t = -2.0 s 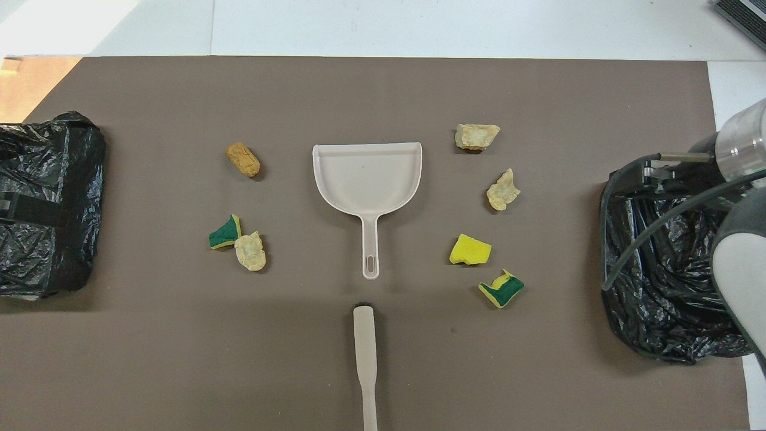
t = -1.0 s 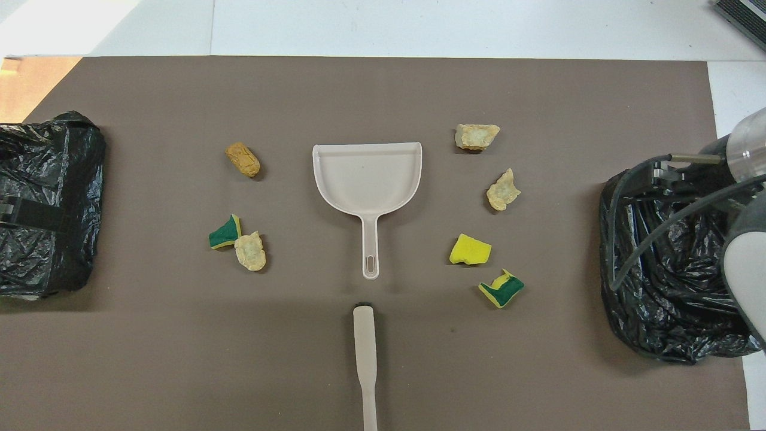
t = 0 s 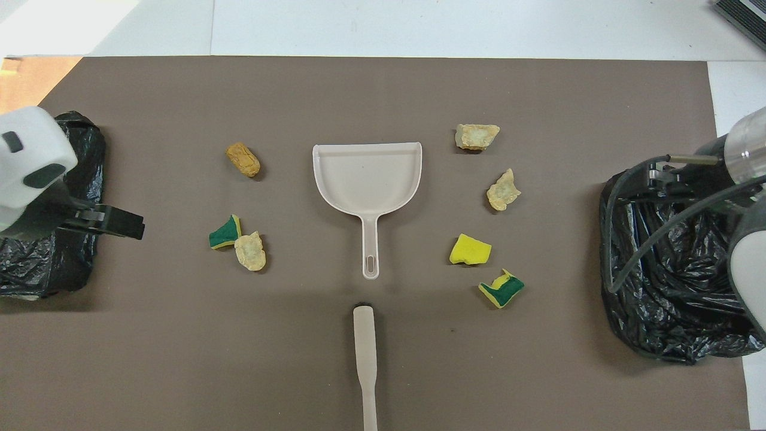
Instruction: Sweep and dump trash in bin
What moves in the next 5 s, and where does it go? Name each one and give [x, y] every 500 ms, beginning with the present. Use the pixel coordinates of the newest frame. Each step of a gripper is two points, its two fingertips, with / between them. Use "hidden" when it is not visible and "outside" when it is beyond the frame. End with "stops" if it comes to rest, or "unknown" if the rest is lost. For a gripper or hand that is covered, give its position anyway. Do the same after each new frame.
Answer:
beige dustpan: [367, 192] [367, 192] [367, 192] [367, 192] [367, 192] [367, 192] [367, 192] [367, 192] [367, 192] [371, 189] [392, 163]
beige hand brush: [366, 372] [366, 372] [366, 372] [366, 372] [366, 372] [366, 372] [366, 372] [376, 377] [347, 374] [292, 359] [226, 313]
robot's left gripper: [135, 229]/[72, 220] [229, 251]/[173, 244] [295, 287]/[241, 287] [350, 339]/[301, 334] [386, 399]/[339, 390] [401, 414]/[356, 407] [399, 410]/[362, 405] [382, 412]/[368, 411] [361, 405]/[348, 405] [304, 404]/[289, 406] [232, 350]/[217, 352]
robot's right gripper: [686, 206]/[618, 199] [690, 221]/[622, 215] [690, 224]/[621, 218] [684, 210]/[617, 205] [615, 190]/[555, 186] [510, 184]/[458, 179] [427, 205]/[379, 200] [385, 216]/[340, 215] [392, 227]/[350, 226] [379, 227]/[364, 226] [423, 193]/[408, 196]

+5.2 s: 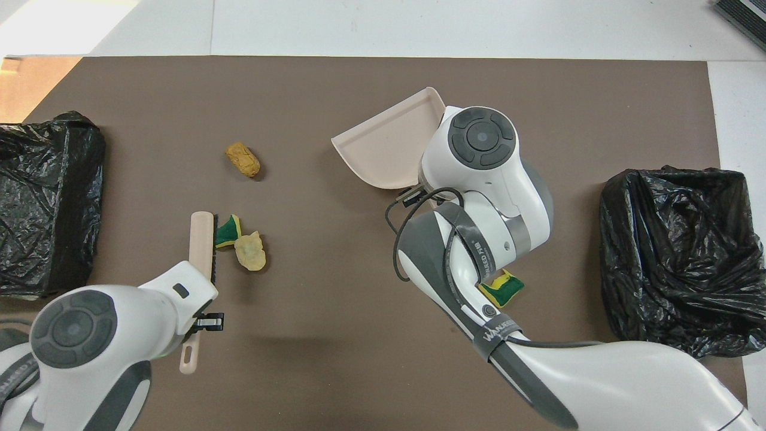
beige dustpan: [403, 148] [425, 162] [415, 173] [404, 184] [400, 185] [392, 187] [398, 195] [403, 206] [411, 203] stops
beige hand brush: [196, 289] [185, 202] [186, 170] [225, 196] [238, 227] [176, 232] [175, 277] [237, 279] [275, 267] [305, 262] [351, 256]
brown nugget: [244, 159] [244, 159] [249, 164] [283, 199] [306, 239] [306, 239] [306, 239] [308, 239] [318, 237] [348, 237] [377, 239]
green and yellow sponge wedge: [225, 232] [225, 232] [225, 232] [225, 232] hidden [223, 242] [224, 241] [248, 228] [284, 215] [320, 211] [365, 195]
pale oval food scrap: [250, 251] [250, 251] [250, 251] [250, 252] [249, 255] [249, 255] [250, 255] [263, 253] [294, 242] [325, 238] [367, 225]
robot's left gripper: [203, 319]/[188, 320] [183, 233]/[169, 231] [176, 199]/[165, 192] [193, 220]/[186, 209] [206, 242]/[201, 230] [147, 267]/[133, 260] [183, 302]/[169, 305] [261, 301]/[249, 307] [295, 289]/[283, 294] [322, 285]/[310, 289] [384, 280]/[372, 283]
robot's right gripper: [437, 186]/[424, 194] [474, 177]/[466, 190] [461, 166]/[461, 181] [448, 167]/[450, 182] [443, 164]/[445, 179] [438, 170]/[440, 185] [445, 183]/[445, 198] [441, 191]/[443, 206] [450, 189]/[452, 204] stops

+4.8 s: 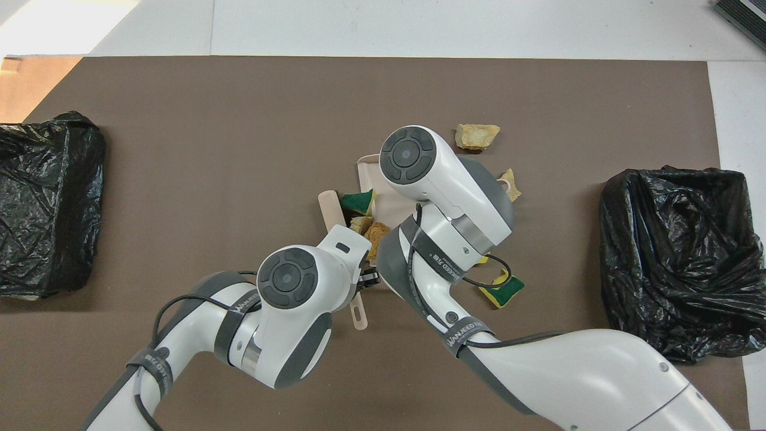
beige dustpan: [413, 202] [409, 197] [407, 178] [422, 161] [485, 158] [588, 185] [694, 229] [738, 247] [735, 252] [731, 254] [748, 252]
beige hand brush: [342, 257] [369, 254] [329, 242] [326, 244] [338, 285] [352, 346] [348, 353] stops
brown nugget: [377, 239] hidden [400, 212] [414, 198] [478, 199] [586, 230] [699, 272] [749, 285] [734, 290] [680, 289] [657, 312]
green and yellow sponge wedge: [357, 204] [382, 178] [363, 163] [378, 145] [438, 141] [537, 169] [649, 215] [689, 236] [681, 240] [654, 238] [649, 237]
pale oval food scrap: [360, 231] [380, 211] [376, 189] [389, 172] [452, 171] [553, 201] [665, 246] [710, 262] [700, 267] [657, 275] [645, 277]
robot's left gripper: [361, 282]/[350, 285] [389, 280]/[377, 282] [345, 266]/[333, 270] [342, 267]/[330, 271] [350, 302]/[337, 305] [365, 381]/[352, 383] [362, 389]/[349, 392] [351, 347]/[313, 355] [301, 268]/[252, 275] [224, 219]/[173, 221] [135, 212]/[79, 208]
robot's right gripper: [454, 188]/[455, 203] [450, 190]/[451, 205] [455, 177]/[453, 191] [472, 167]/[469, 182] [539, 153]/[537, 169] [652, 187]/[651, 205] outside outside outside outside outside

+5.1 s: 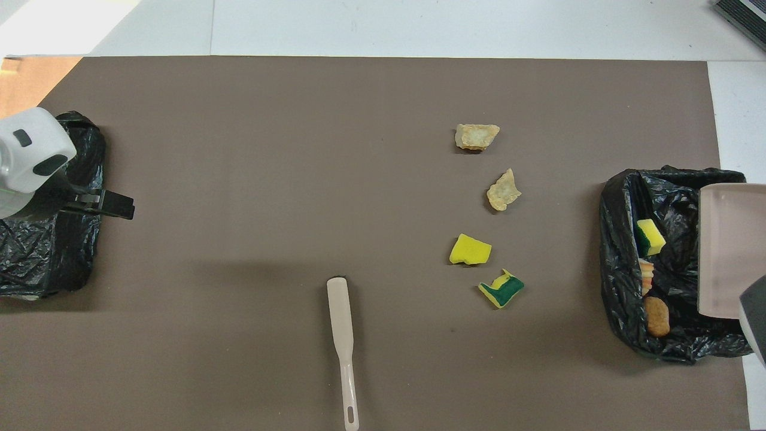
beige dustpan: [752, 251] [684, 208] [573, 165] [477, 141] [393, 140] [350, 154] [332, 161] [329, 166] stops
robot's left gripper: [128, 211]/[71, 206] [107, 201]/[45, 196] stops
robot's right gripper: outside outside/[762, 243] [619, 212]/[602, 223] [487, 190]/[470, 192] [399, 179]/[383, 178] [357, 194]/[342, 194] [342, 202]/[327, 202] [342, 203]/[327, 203] [342, 202]/[320, 200] [376, 187]/[326, 182] [386, 266]/[332, 271]

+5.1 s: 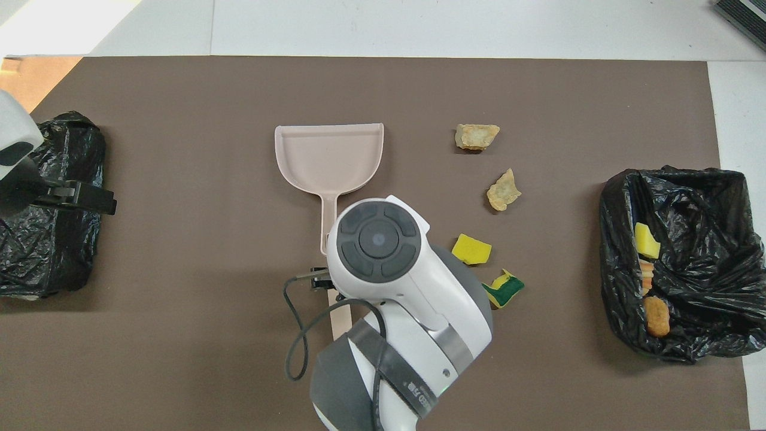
beige dustpan: [329, 171] [329, 171] [329, 171] [329, 171] [329, 171] [329, 171] [329, 171] [331, 170] [324, 153] [315, 158] [324, 187]
beige hand brush: [343, 350] [343, 350] [343, 350] [343, 350] [346, 348] [368, 336] [425, 322] [481, 309] [507, 319] [510, 336] [494, 319]
green and yellow sponge piece: [502, 289] [502, 289] [502, 289] [502, 289] [502, 289] [502, 289] hidden hidden [502, 289] [500, 288] [486, 271]
robot's left gripper: [108, 205]/[46, 200] [110, 203]/[48, 198] [197, 177]/[140, 172] [293, 169]/[246, 163] [344, 205]/[299, 203] [344, 217]/[302, 218] [341, 225]/[312, 226] [339, 229]/[324, 229] [315, 217]/[301, 213] [250, 200]/[242, 188] [247, 210]/[244, 195]
robot's right gripper: [387, 275]/[334, 280] [391, 319]/[344, 326] [376, 357]/[331, 365] [373, 382]/[331, 387] [362, 386]/[340, 389] [371, 373]/[359, 373] [436, 367]/[422, 364] [487, 349]/[472, 347] [512, 357]/[498, 352] [516, 392]/[503, 385] [491, 360]/[480, 354]

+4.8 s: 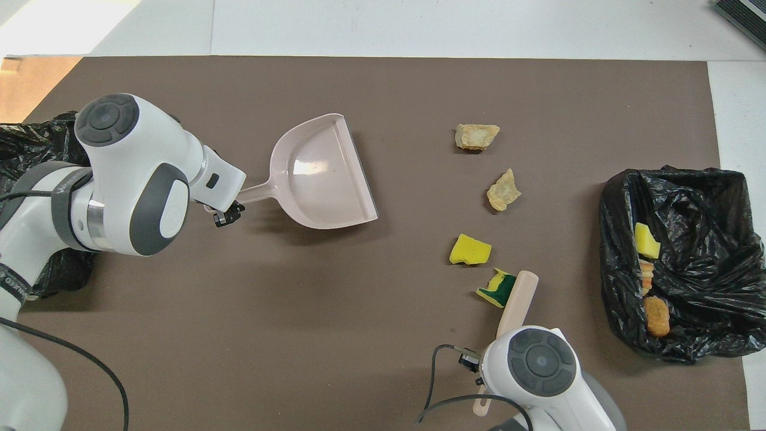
beige dustpan: [312, 177] [349, 208] [359, 218] [360, 217] [353, 207] [341, 193] [344, 177] [354, 160] [370, 168] [377, 172] [377, 174]
beige hand brush: [506, 339] [467, 276] [423, 249] [389, 273] [389, 285] [463, 243] [533, 196] [551, 174] [513, 188] [453, 213] [400, 239]
yellow sponge piece: [470, 250] [444, 224] [400, 194] [365, 200] [345, 196] [332, 183] [335, 169] [343, 152] [359, 160] [366, 161] [365, 156]
green and yellow sponge piece: [498, 287] [461, 236] [414, 208] [374, 219] [347, 220] [336, 208] [340, 194] [349, 177] [365, 185] [371, 189] [369, 193]
tan bread chunk: [476, 136] [476, 136] [476, 136] [476, 136] [476, 136] [476, 136] [476, 136] [472, 138] [456, 145] [420, 152] [400, 150]
pale jagged food scrap: [503, 190] [503, 190] [503, 190] [503, 190] [503, 190] hidden [503, 190] [500, 193] [490, 203] hidden hidden
robot's left gripper: [238, 206]/[234, 191] [275, 227]/[273, 212] [286, 246]/[282, 231] [289, 246]/[285, 230] [279, 229]/[276, 214] [268, 222]/[265, 208] [272, 208]/[267, 194] [288, 191]/[283, 177] [308, 203]/[302, 189] [314, 208]/[308, 195] [313, 210]/[307, 197]
robot's right gripper: [499, 380]/[487, 374] [459, 313]/[448, 308] [412, 285]/[401, 279] [381, 319]/[368, 316] [392, 329]/[378, 328] [478, 284]/[465, 286] [551, 230]/[539, 233] [575, 200]/[564, 204] [542, 208]/[531, 211] [463, 247]/[452, 249] [415, 276]/[403, 278]

